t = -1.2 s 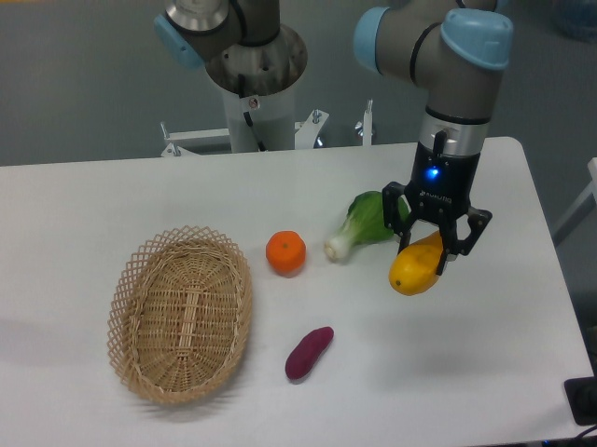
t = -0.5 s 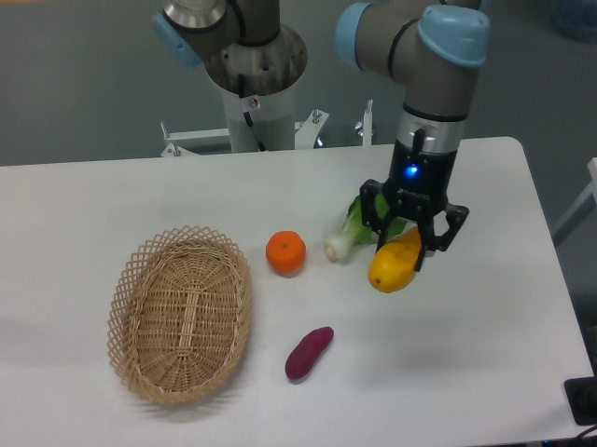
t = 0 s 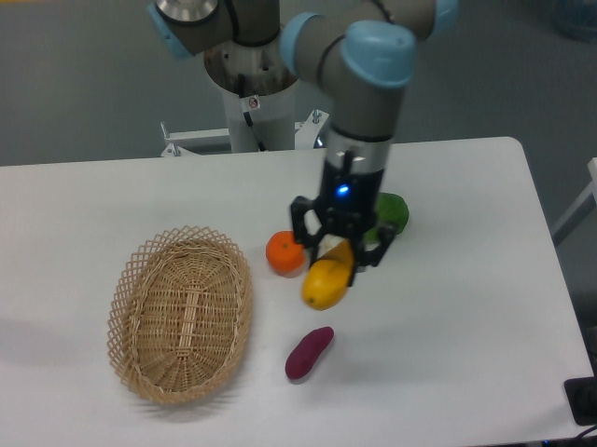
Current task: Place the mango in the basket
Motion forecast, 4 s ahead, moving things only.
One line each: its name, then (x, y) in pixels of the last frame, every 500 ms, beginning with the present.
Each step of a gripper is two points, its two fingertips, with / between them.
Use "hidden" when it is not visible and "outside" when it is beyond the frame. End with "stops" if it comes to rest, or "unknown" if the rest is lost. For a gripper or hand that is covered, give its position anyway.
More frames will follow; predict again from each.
yellow mango: (328, 277) (271, 280) (213, 282) (182, 287) (183, 291) stops
gripper: (347, 281)/(318, 273) (258, 313)/(233, 305) (206, 298)/(186, 288) (191, 294)/(168, 279) (193, 299)/(155, 273) (261, 316)/(213, 295) (369, 288)/(318, 262) (446, 253)/(396, 223) (466, 244)/(416, 214)

